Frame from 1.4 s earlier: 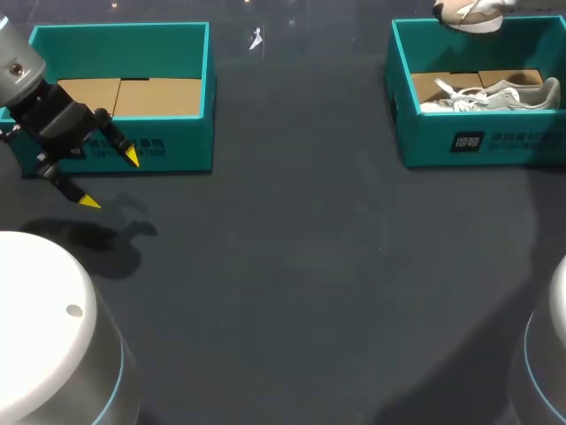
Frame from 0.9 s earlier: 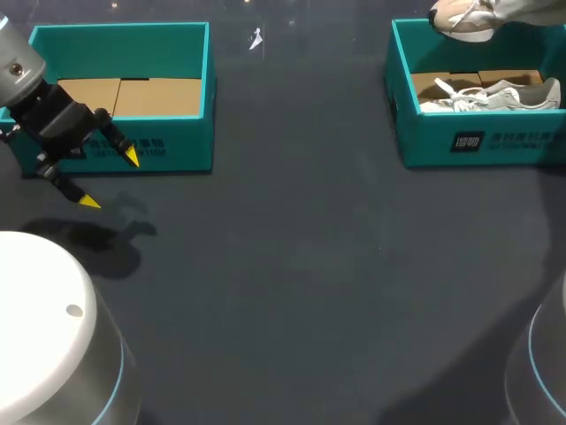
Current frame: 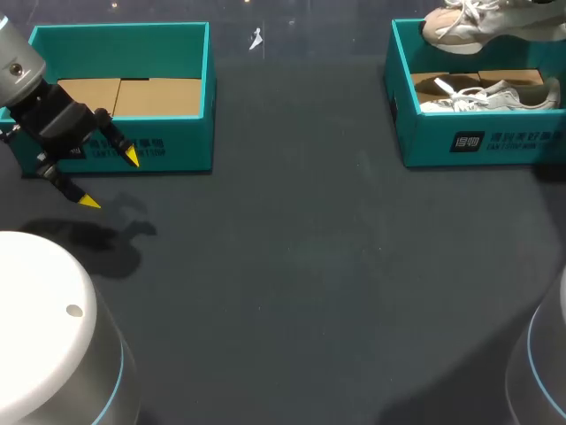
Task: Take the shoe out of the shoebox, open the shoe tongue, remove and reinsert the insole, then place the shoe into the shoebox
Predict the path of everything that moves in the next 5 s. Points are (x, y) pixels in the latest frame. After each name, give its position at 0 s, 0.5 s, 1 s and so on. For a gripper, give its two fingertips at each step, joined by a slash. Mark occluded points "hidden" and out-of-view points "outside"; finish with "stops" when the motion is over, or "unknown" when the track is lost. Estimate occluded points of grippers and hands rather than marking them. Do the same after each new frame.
white sneaker: (498, 19) (493, 29) (488, 39) (483, 49) (481, 58) (480, 63) (477, 68) stops
robot's right gripper: outside (564, 24)/outside (554, 33)/(563, 32) (549, 43)/(558, 42) (544, 52)/(552, 51) (540, 56)/(548, 54) (535, 66)/(542, 65) (532, 73)/(539, 72) (531, 75)/(541, 73) (529, 75)/(546, 72) (522, 65)/(549, 62)

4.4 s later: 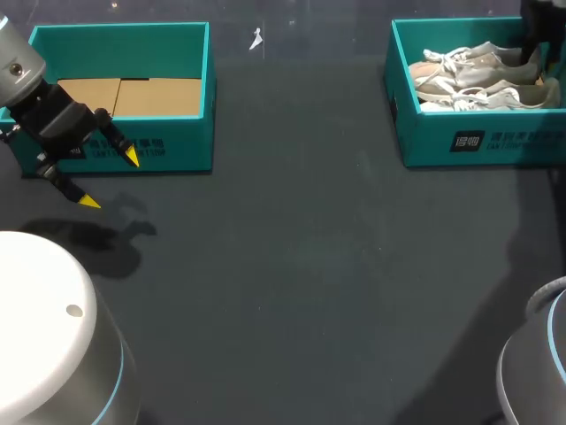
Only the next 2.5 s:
robot's left gripper: (132, 169)/(99, 205) (132, 169)/(99, 205) (132, 169)/(99, 205) (122, 137)/(98, 176) (101, 123)/(97, 164) (80, 120)/(98, 159)
robot's right gripper: (530, 75)/(546, 73) (524, 68)/(547, 65) (515, 50)/(556, 45) (516, 47)/(560, 42) (519, 49)/(563, 46) (520, 51)/(564, 48)

